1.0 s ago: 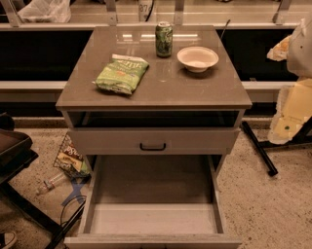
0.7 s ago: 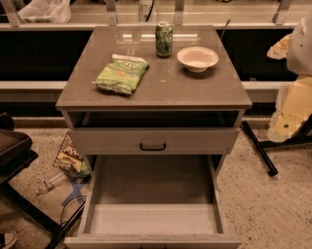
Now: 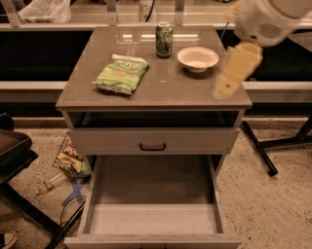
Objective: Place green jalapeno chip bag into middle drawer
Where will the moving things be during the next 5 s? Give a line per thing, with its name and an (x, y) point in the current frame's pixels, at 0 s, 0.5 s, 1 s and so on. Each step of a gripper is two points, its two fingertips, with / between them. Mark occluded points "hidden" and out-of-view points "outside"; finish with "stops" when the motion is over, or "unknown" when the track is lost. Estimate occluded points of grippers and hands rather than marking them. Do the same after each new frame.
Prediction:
green jalapeno chip bag: (122, 74) (122, 74) (122, 74) (122, 74) (122, 74) (121, 75) (119, 76) (118, 75) (117, 75) (130, 78) (166, 88)
robot gripper with yellow fingers: (220, 96)/(226, 18) (180, 80)/(192, 10) (173, 80)/(181, 10) (143, 87)/(151, 28) (124, 94)/(132, 43) (112, 97)/(121, 55) (107, 95)/(119, 64) (108, 93)/(117, 72) (109, 90)/(115, 79) (120, 93)/(125, 82) (152, 101)/(157, 89)

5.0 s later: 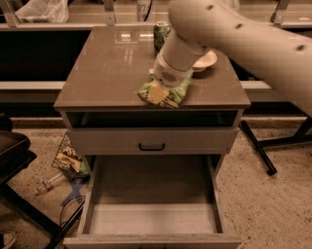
green jalapeno chip bag: (166, 88) (200, 115) (220, 142) (211, 148) (193, 164) (182, 175) (177, 177) (172, 178) (165, 183) (157, 187) (153, 189)
robot gripper with yellow fingers: (152, 101)/(157, 89) (187, 127)/(192, 112) (209, 156)/(213, 137) (201, 163)/(205, 144) (183, 181)/(187, 163) (172, 193)/(176, 176) (167, 194)/(171, 178) (163, 196)/(167, 180) (156, 201)/(159, 185) (149, 204)/(153, 188) (146, 206)/(150, 191)

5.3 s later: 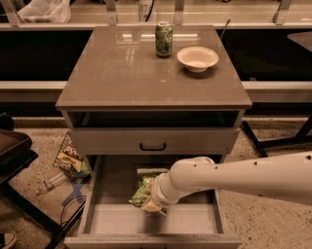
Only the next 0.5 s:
green jalapeno chip bag: (151, 191) (151, 205)
robot gripper with yellow fingers: (143, 207)/(147, 192) (143, 221)/(148, 185)

